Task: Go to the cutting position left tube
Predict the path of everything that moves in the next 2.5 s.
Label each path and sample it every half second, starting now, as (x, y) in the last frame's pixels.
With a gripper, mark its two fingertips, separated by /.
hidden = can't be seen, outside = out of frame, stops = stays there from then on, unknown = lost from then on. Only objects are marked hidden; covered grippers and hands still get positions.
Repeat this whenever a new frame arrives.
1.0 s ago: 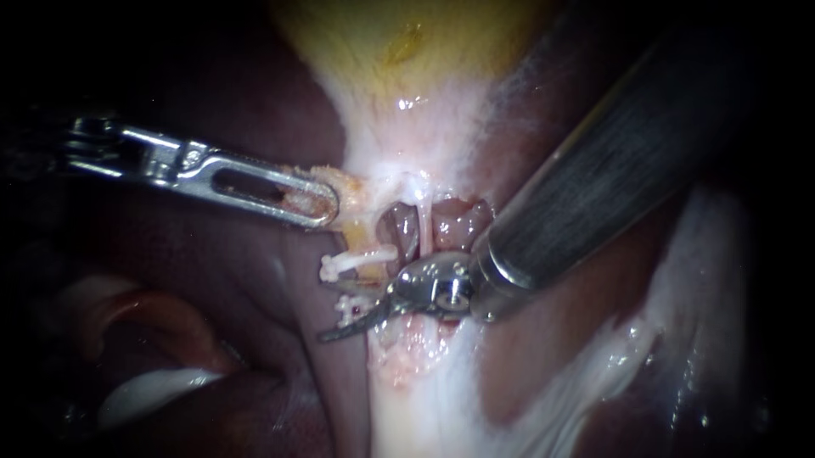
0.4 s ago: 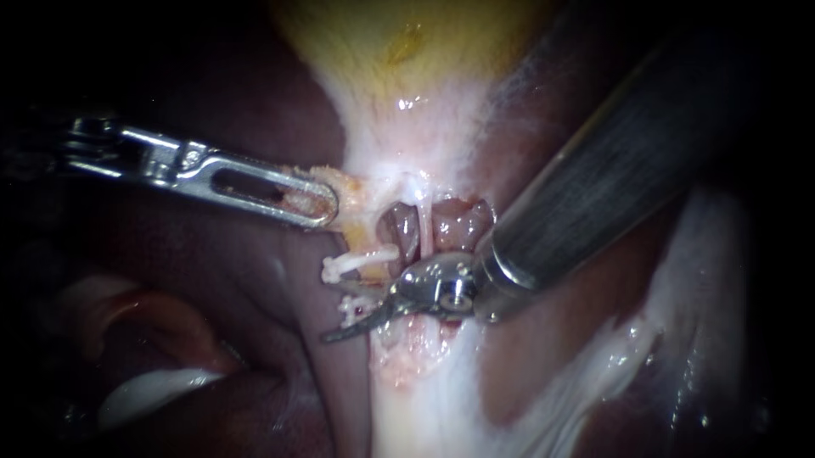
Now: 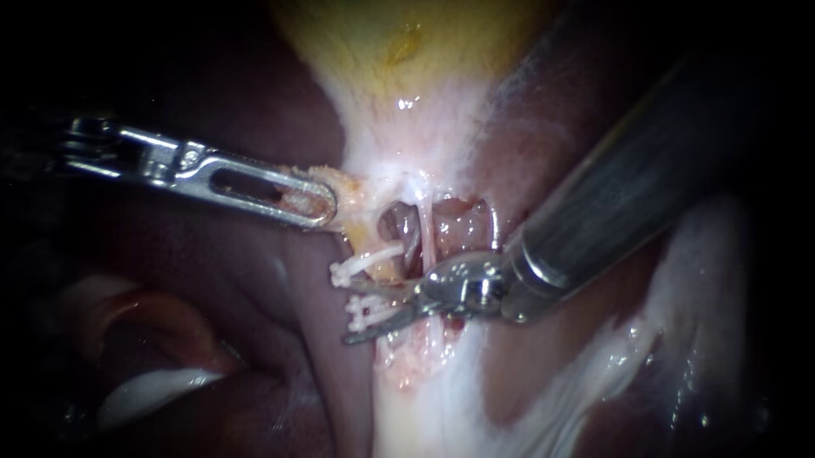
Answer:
yellowish duct with white clips: (379, 272) (372, 276) (371, 276) (367, 276) (363, 276) (355, 276)
right gripper: (344, 341)/(345, 282) (378, 333)/(379, 271) (383, 323)/(387, 266) (351, 323)/(370, 273) (322, 323)/(354, 279) (299, 325)/(340, 282)

